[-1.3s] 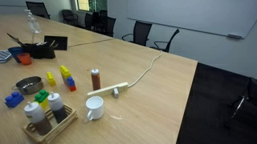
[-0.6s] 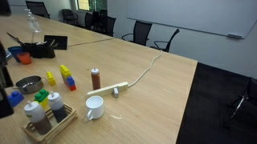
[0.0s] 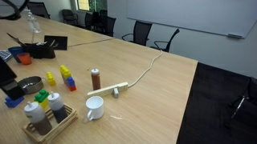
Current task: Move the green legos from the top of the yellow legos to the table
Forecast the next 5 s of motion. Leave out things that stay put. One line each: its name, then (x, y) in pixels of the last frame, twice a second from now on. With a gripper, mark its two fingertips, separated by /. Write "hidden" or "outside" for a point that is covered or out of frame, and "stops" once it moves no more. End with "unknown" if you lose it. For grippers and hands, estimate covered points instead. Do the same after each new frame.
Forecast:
robot gripper: (19, 97)/(1, 89) (24, 92)/(4, 83) (25, 83)/(4, 79) (26, 75)/(4, 75) (24, 76)/(2, 78) (26, 87)/(3, 91) (37, 89)/(16, 93) (48, 91)/(29, 94) (52, 93)/(35, 94) (51, 94)/(38, 93) (47, 94)/(39, 93)

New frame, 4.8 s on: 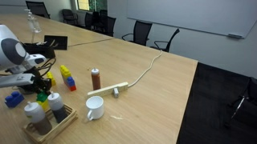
green lego block: (43, 96) (42, 96) (41, 95) (39, 95) (29, 95) (19, 96) (12, 98) (12, 106) (12, 114) (18, 117) (18, 117)
robot gripper: (47, 94)/(39, 94) (47, 94)/(38, 93) (46, 94)/(38, 92) (44, 94)/(35, 92) (35, 94)/(25, 92) (25, 94)/(15, 92) (19, 96)/(8, 94) (19, 103)/(8, 102) (19, 110)/(8, 109) (27, 110)/(3, 112) (31, 98)/(7, 102)

